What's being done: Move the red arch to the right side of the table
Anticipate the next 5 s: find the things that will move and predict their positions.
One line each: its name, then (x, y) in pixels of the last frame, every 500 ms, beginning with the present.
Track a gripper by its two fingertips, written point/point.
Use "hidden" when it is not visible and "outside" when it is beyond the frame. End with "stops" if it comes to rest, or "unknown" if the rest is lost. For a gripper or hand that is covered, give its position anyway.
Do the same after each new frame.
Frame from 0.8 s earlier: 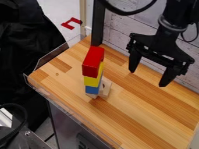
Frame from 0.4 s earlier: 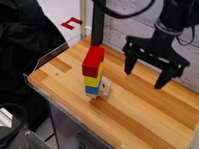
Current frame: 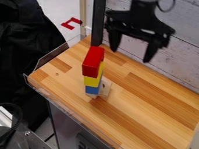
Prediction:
red arch block: (93, 62) (93, 62) (93, 62) (93, 62) (93, 62) (93, 62) (93, 62) (91, 61) (99, 64) (124, 74) (148, 84)
black robot gripper: (113, 51)/(146, 62) (92, 42)/(122, 50) (77, 44)/(106, 50) (78, 49)/(106, 54) (78, 54)/(105, 59) (79, 60)/(104, 64) (80, 66)/(102, 69) (79, 66)/(99, 68) (88, 70)/(107, 72) (113, 80)/(133, 81) (138, 91)/(159, 90)

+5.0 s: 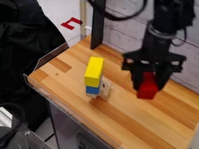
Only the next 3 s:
red arch block: (148, 84) (144, 104) (142, 112) (140, 119) (139, 124) (138, 127) (138, 127)
black robot gripper: (138, 91)/(159, 90) (142, 114)/(157, 106) (144, 124)/(155, 113) (142, 131)/(153, 119) (139, 135)/(151, 120) (137, 131)/(152, 113) (140, 112)/(158, 95)

